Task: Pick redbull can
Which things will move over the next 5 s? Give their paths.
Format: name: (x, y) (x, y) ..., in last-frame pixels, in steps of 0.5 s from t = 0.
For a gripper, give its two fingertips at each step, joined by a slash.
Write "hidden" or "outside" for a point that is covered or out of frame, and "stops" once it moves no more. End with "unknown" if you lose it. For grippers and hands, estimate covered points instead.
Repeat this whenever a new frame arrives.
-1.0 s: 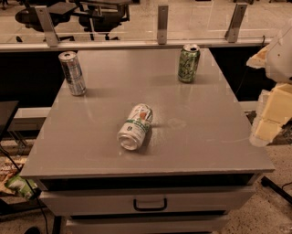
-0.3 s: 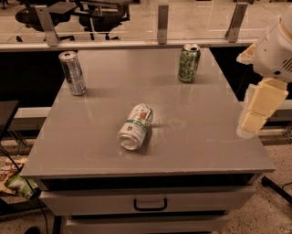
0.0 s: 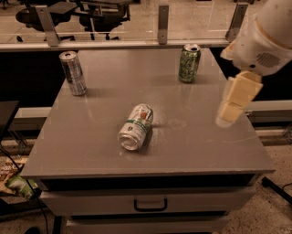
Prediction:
silver and blue Red Bull can: (73, 74) (73, 74) (73, 74) (73, 74) (73, 74) (73, 74) (73, 74) (73, 74) (73, 74) (76, 69) (79, 57)
robot gripper: (223, 124)/(223, 111) (183, 104)/(183, 93) (137, 90)/(140, 80) (111, 86)/(114, 77) (92, 81)/(96, 72) (76, 80)/(81, 70) (63, 81)/(69, 71) (59, 82)/(67, 71) (63, 78)/(69, 70) (68, 69)/(73, 63) (72, 57)/(76, 50)

